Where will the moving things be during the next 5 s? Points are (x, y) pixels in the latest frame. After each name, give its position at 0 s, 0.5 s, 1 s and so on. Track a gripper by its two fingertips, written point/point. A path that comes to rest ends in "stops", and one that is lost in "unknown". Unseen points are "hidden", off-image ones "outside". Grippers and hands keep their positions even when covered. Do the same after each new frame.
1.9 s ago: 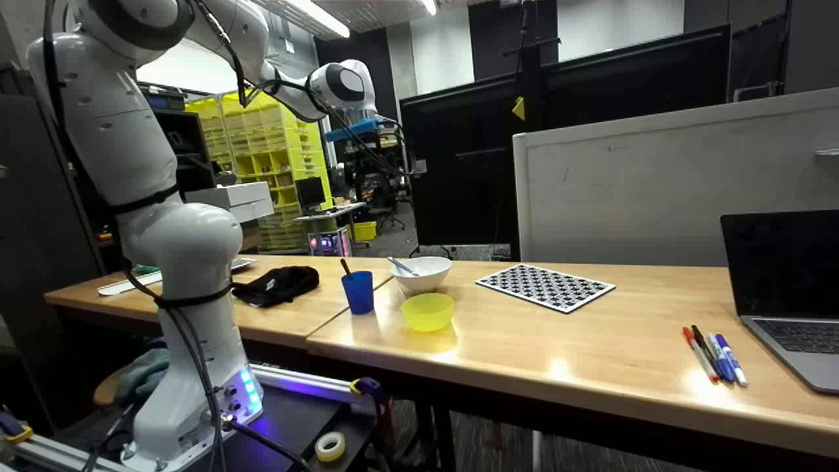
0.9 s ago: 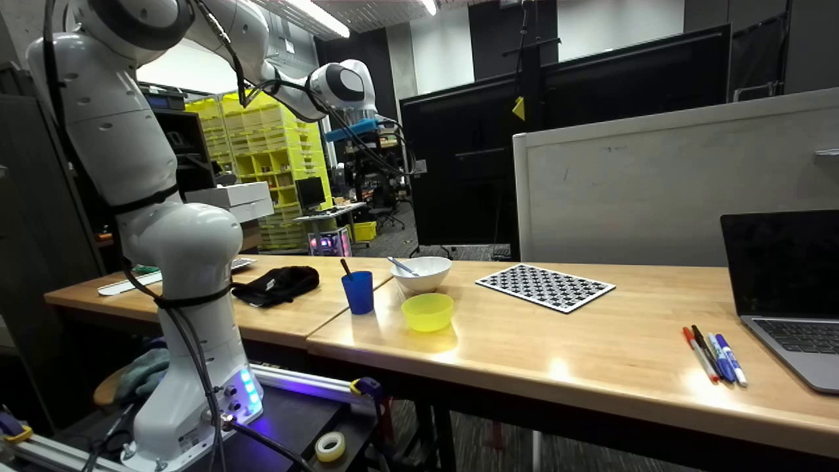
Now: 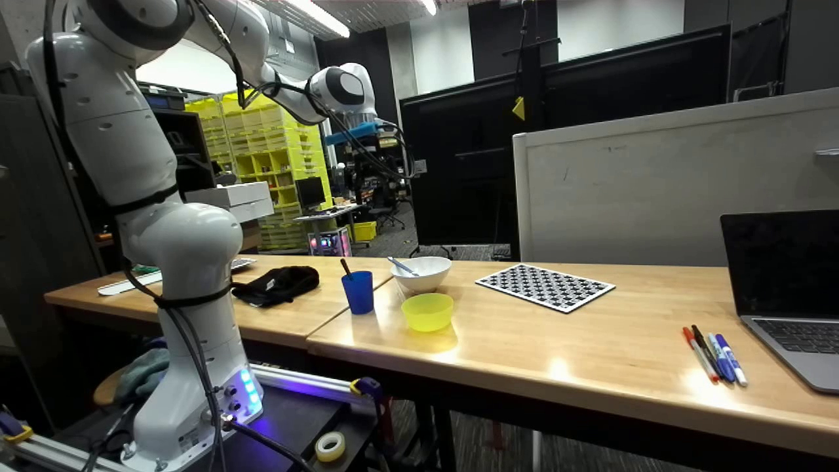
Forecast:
gripper: (391, 199)/(362, 205) (381, 208)/(351, 213) (370, 219)/(340, 221) (386, 231)/(354, 237) (397, 250)/(363, 254) (405, 267)/(370, 269) (409, 283)/(374, 286) (415, 293)/(380, 295) (419, 300)/(384, 302) (420, 311)/(386, 314) (423, 316)/(399, 318)

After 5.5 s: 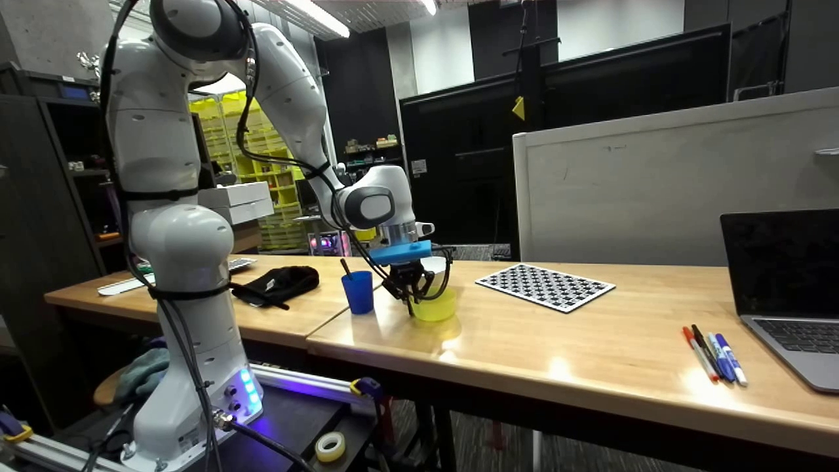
yellow plastic bowl: (431, 304) (434, 301) (437, 298) (408, 244) (377, 195) (349, 185) (368, 194) (380, 211) (372, 233) (366, 253) (364, 269)
gripper: (418, 313)/(413, 313) (420, 310)/(419, 311) (417, 305)/(415, 306) (406, 258)/(405, 259) (361, 204)/(360, 204) (332, 196)/(331, 197) (363, 200)/(361, 201) (368, 216)/(367, 216) (357, 239)/(356, 239) (350, 258)/(349, 258) (348, 272)/(347, 273)

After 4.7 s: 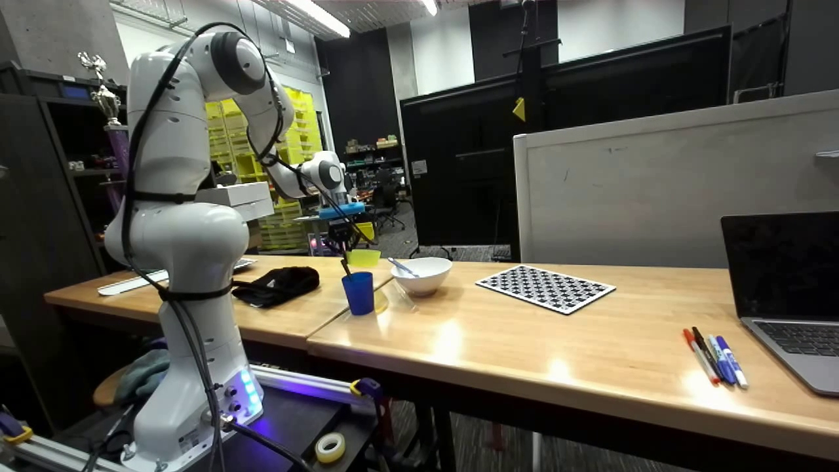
gripper: (349, 263)/(348, 263) (347, 276)/(346, 276) (353, 277)/(342, 280) (363, 267)/(339, 272) (369, 250)/(341, 257) (367, 239)/(337, 246) (357, 240)/(326, 247) (349, 250)/(318, 256) (344, 263)/(314, 267) (347, 266)/(316, 270) (351, 269)/(320, 274)

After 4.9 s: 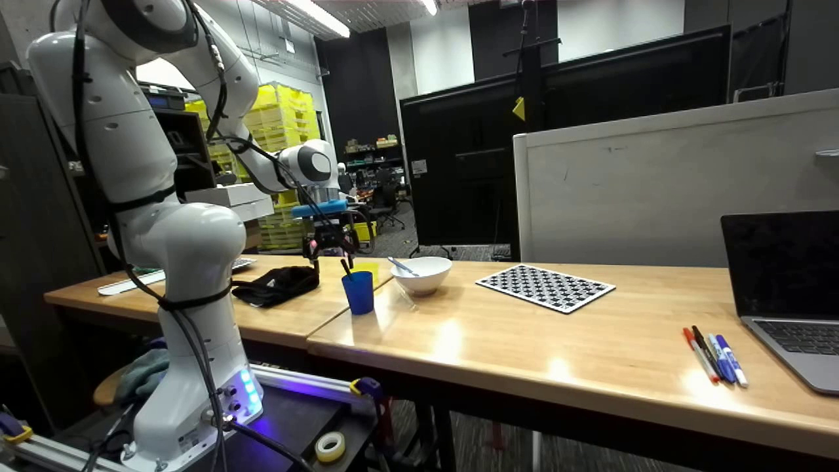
gripper: (351, 269)/(320, 273) (354, 272)/(327, 276) (346, 276)/(337, 277) (343, 276)/(343, 276) (344, 275)/(344, 275) (345, 274)/(343, 274) (354, 269)/(335, 272) (357, 266)/(325, 270) (352, 267)/(320, 270) (349, 270)/(321, 272) (339, 274)/(330, 275)

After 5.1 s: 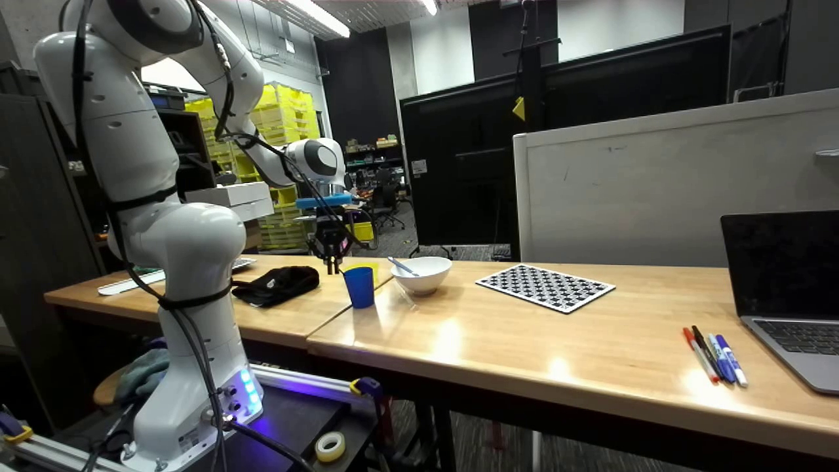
dark metal fork: (353, 283) (353, 283) (353, 283) (353, 283) (353, 283) (348, 281) (345, 278) (343, 270) (343, 252) (340, 242) (337, 232)
gripper: (338, 274)/(331, 275) (337, 274)/(332, 274) (344, 270)/(323, 272) (351, 264)/(319, 268) (344, 269)/(329, 271) (339, 269)/(336, 269) (339, 268)/(338, 268) (341, 264)/(340, 265) (341, 247)/(340, 248) (337, 224)/(336, 224) (330, 214)/(328, 214)

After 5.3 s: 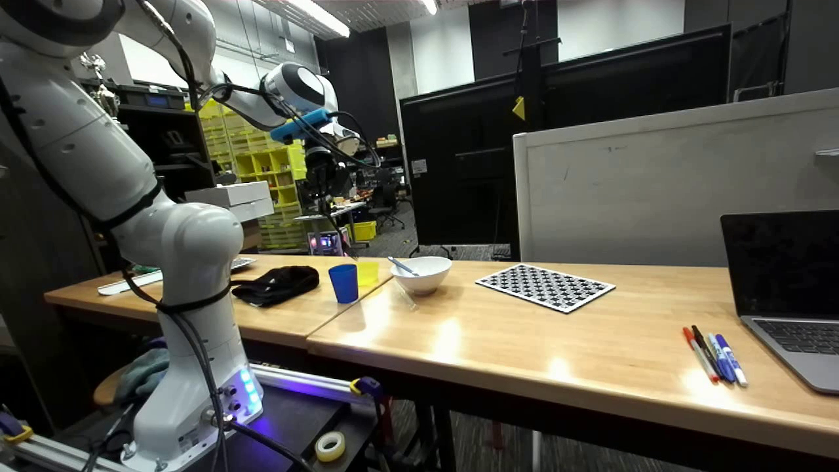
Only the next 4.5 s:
dark metal fork: (336, 227) (342, 247) (351, 266) (360, 284) (363, 295) (373, 302) (392, 319) stops
gripper: (327, 215)/(326, 215) (328, 223)/(327, 223) (339, 242)/(338, 243) (349, 262)/(348, 262) (354, 274)/(353, 274) (360, 280)/(359, 280) (374, 278)/(357, 282) (384, 271)/(351, 279) (391, 264)/(360, 272) (391, 253)/(362, 261)

